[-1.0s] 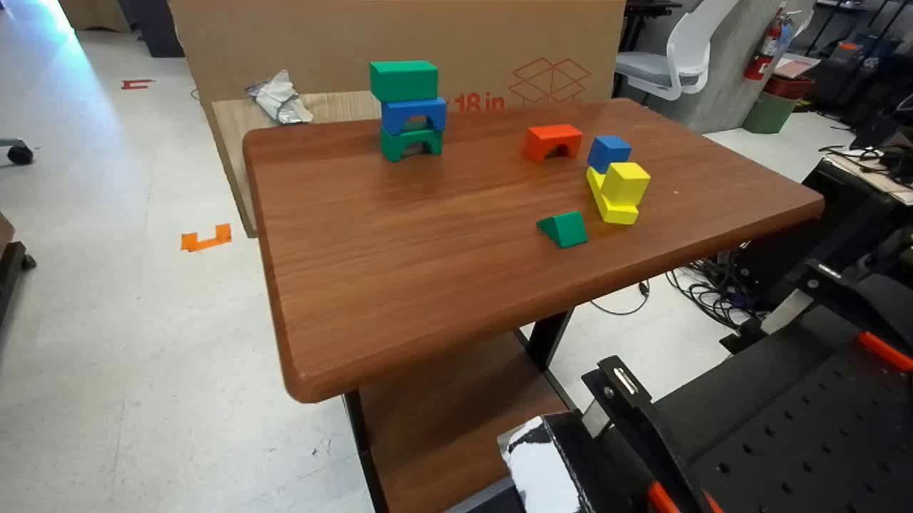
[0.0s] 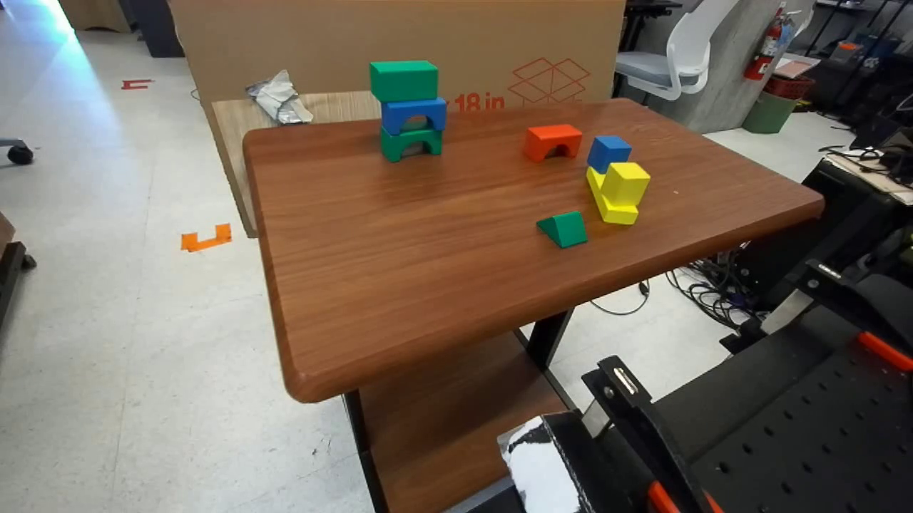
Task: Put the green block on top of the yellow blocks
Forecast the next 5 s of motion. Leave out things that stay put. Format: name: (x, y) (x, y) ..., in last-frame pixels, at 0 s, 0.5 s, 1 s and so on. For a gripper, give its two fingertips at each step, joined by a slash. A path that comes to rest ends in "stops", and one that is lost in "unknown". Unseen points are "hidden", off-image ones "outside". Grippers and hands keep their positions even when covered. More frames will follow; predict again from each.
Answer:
green triangular block: (564, 229) (564, 229) (564, 229) (564, 229) (564, 229) (564, 229) (564, 229) (563, 229) (562, 229) (563, 219) (591, 154)
gripper: outside outside outside (712, 100)/(621, 114) (669, 154)/(590, 179) (662, 182)/(589, 214) (632, 203)/(558, 235) (600, 232)/(528, 265) (576, 236)/(544, 250) (578, 225)/(550, 237) (613, 162)/(579, 170)

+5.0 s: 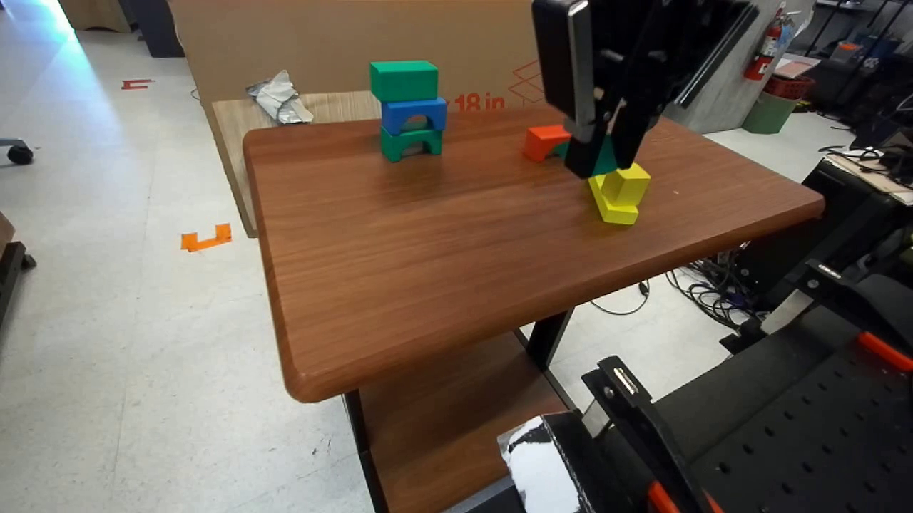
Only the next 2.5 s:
green triangular block: (591, 154) (641, 113) (665, 119) (658, 152) (645, 165) (638, 167)
gripper: (613, 162)/(579, 170) (667, 116)/(632, 114) (691, 122)/(658, 119) (675, 166)/(643, 165) (659, 179)/(628, 178) (665, 174)/(612, 173)

